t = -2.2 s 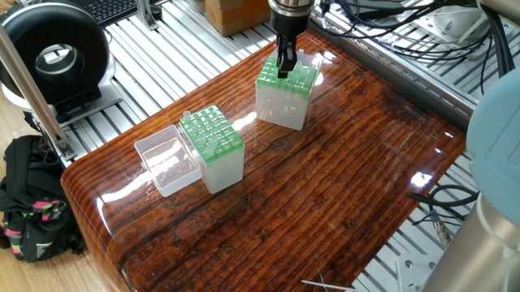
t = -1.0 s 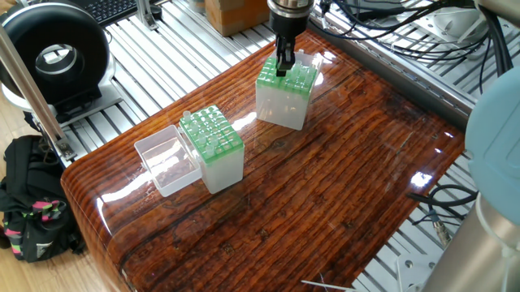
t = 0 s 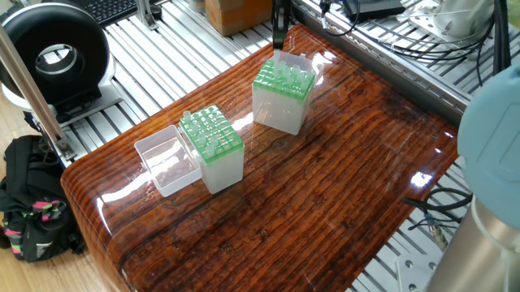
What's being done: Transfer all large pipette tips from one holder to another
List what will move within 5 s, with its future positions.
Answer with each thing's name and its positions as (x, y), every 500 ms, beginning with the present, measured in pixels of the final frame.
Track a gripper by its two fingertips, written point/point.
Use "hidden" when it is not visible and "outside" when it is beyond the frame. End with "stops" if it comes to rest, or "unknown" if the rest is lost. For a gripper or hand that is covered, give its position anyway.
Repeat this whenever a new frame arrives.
large translucent pipette tip: (276, 68) (272, 50) (269, 44) (269, 44) (259, 52) (239, 69) (229, 76) (229, 76) (226, 79) (209, 95) (209, 95)
gripper: (276, 47)/(276, 47) (272, 26)/(272, 25) (265, 23)/(265, 22) (243, 40)/(243, 40) (244, 41)/(244, 40) (239, 45)/(239, 45) (220, 60)/(220, 60) (208, 70)/(208, 69) (204, 80)/(204, 79) (207, 87)/(207, 86) (206, 85)/(206, 85)

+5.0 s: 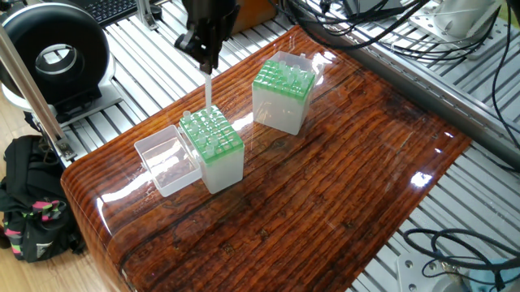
large translucent pipette tip: (209, 95) (210, 109) (204, 106) (204, 106) (207, 109) (207, 109) (206, 110) (203, 114) (205, 127) (208, 141) (209, 146)
gripper: (205, 83)/(205, 83) (207, 86)/(207, 86) (205, 85)/(205, 84) (202, 82)/(202, 82) (205, 83)/(205, 83) (205, 86)/(206, 86) (205, 87)/(205, 86) (199, 91)/(204, 87) (197, 96)/(207, 87) (198, 96)/(207, 87) (213, 81)/(219, 72)

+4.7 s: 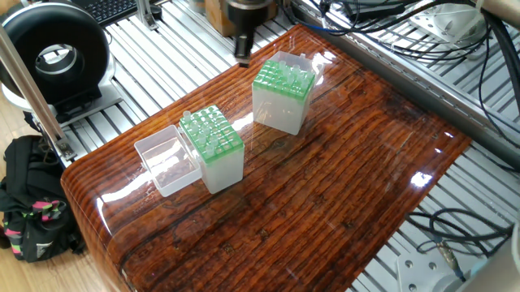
gripper: (243, 68)/(245, 59) (261, 66)/(263, 55) (262, 65)/(265, 60) (267, 63)/(276, 50) (270, 64)/(279, 55) (274, 69)/(282, 61) (275, 71)/(283, 64) (276, 72)/(283, 65) (276, 71)/(282, 65) (277, 70)/(280, 66) (279, 68)/(279, 68)

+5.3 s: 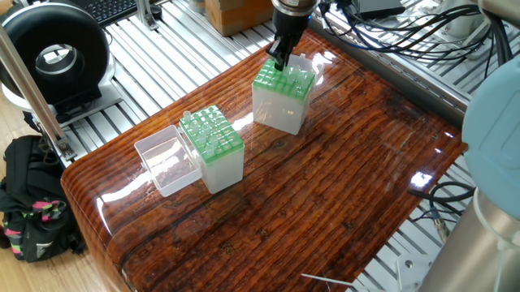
large translucent pipette tip: (282, 84) (282, 84) (282, 83) (282, 83) (283, 61) (284, 53) (284, 45) (276, 40) (256, 38) (231, 45) (231, 45)
gripper: (277, 69)/(279, 67) (279, 67)/(279, 67) (279, 65)/(279, 65) (281, 60)/(281, 59) (280, 51)/(280, 51) (281, 40)/(282, 40) (284, 31)/(284, 30) (282, 24)/(282, 24) (278, 13)/(278, 13) (260, 9)/(260, 9) (232, 21)/(233, 21)

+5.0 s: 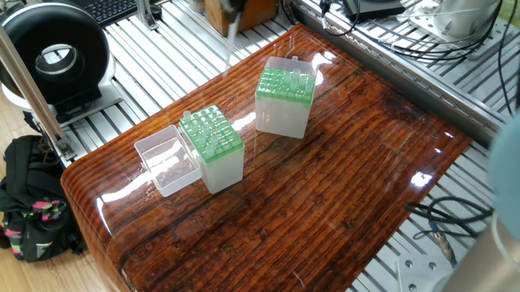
large translucent pipette tip: (231, 45) (231, 45) (233, 62) (233, 62) (211, 72) (207, 75) (207, 75) (207, 75) (197, 96) (198, 98) (199, 101)
gripper: (231, 21)/(231, 21) (212, 38)/(212, 37) (224, 40)/(224, 39) (231, 36)/(231, 36) (205, 49)/(206, 48) (189, 64)/(189, 64) (188, 70)/(188, 70) (190, 72)/(191, 72) (192, 73)/(193, 72) stops

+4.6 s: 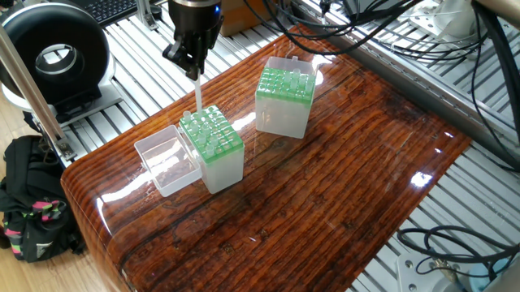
large translucent pipette tip: (209, 146) (209, 145) (210, 145) (209, 145) (203, 146) (188, 152) (188, 152) (183, 153) (178, 154) stops
large translucent pipette tip: (198, 99) (199, 102) (199, 104) (199, 109) (198, 130) (184, 140) (184, 140) (180, 142) (176, 143) stops
green-topped pipette tip holder: (196, 152) (196, 151) (196, 151) (195, 151) (192, 152) (184, 157) (184, 157) (181, 159) (179, 160) stops
gripper: (195, 77)/(195, 76) (195, 80)/(196, 79) (196, 87)/(196, 86) (192, 94)/(198, 89) (189, 97)/(198, 88) (193, 93)/(202, 83) (197, 89)/(205, 80) (194, 86)/(202, 78) (192, 83)/(200, 76) (195, 77)/(202, 70) (199, 70)/(205, 62)

